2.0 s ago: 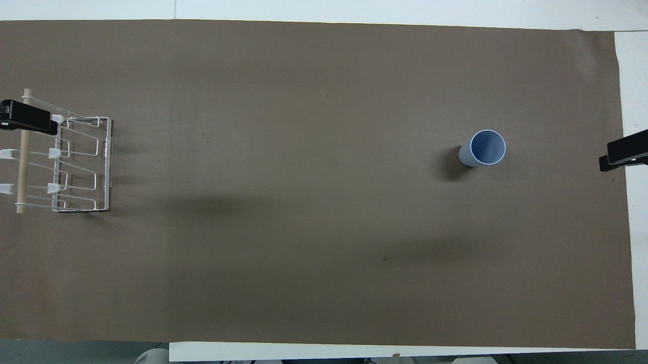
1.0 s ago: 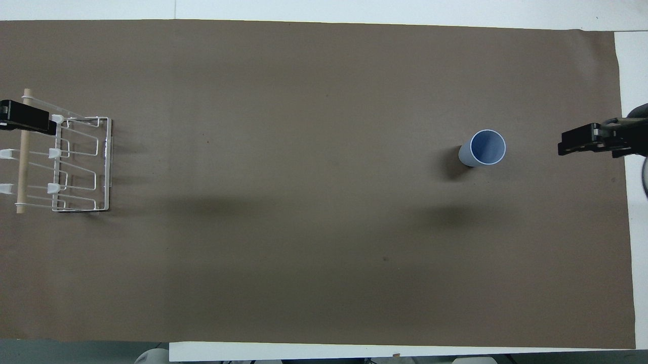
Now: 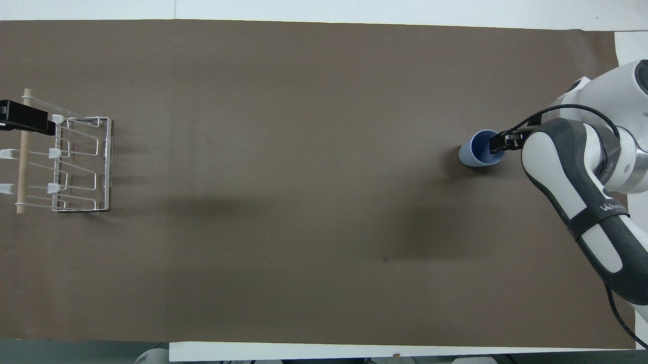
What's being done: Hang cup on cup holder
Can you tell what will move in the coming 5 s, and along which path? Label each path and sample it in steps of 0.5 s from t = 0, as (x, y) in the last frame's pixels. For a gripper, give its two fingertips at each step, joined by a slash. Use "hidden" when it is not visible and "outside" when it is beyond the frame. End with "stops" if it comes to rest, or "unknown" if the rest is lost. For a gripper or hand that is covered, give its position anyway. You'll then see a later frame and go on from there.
light blue cup: (483, 149) (483, 149) (485, 152) (446, 148) (374, 145) (306, 146) (261, 148) stops
robot's left gripper: (46, 128)/outside (46, 128)/outside (46, 128)/outside (46, 129)/outside (46, 137)/outside (97, 143)/(51, 163) (160, 121)/(135, 167) (202, 121)/(192, 174) (227, 114)/(227, 167) (238, 123)/(237, 174) (245, 119)/(246, 167)
robot's right gripper: (522, 147)/(490, 148) (504, 151)/(487, 153) (496, 152)/(495, 152) (463, 149)/(462, 149) (390, 154)/(389, 154) (320, 152)/(319, 151) (271, 163)/(270, 162) stops

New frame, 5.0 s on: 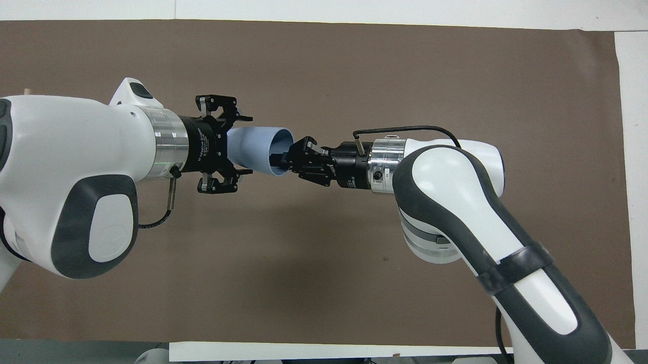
light blue cup: (259, 150) (261, 149) (255, 144) (204, 133) (119, 121) hidden hidden (23, 84) (39, 95) (43, 97) (48, 100)
robot's left gripper: (246, 119)/(246, 167) (251, 124)/(251, 164) (249, 121)/(249, 162) (195, 114)/(193, 153) (100, 99)/(94, 138) (3, 74)/outside (11, 64)/outside (27, 70)/(1, 98) (43, 83)/(20, 112) stops
robot's right gripper: (273, 162)/(272, 161) (275, 160)/(274, 159) (279, 162)/(272, 153) (346, 148)/(326, 127) (453, 137)/(422, 130) (580, 138)/(537, 136) outside/(624, 148) outside/(616, 156) stops

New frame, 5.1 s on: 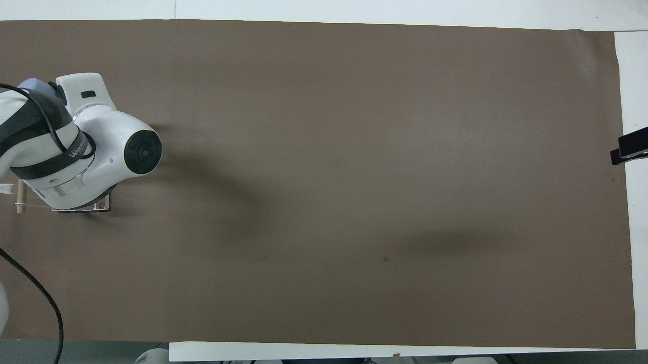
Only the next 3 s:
light blue cup: (49, 100) hidden hidden (78, 124) stops
robot's left gripper: (47, 86)/(26, 114) (50, 85)/(25, 122) (50, 78)/(20, 117) (64, 89)/(25, 123) (52, 116)/outside (56, 127)/outside (45, 114)/outside

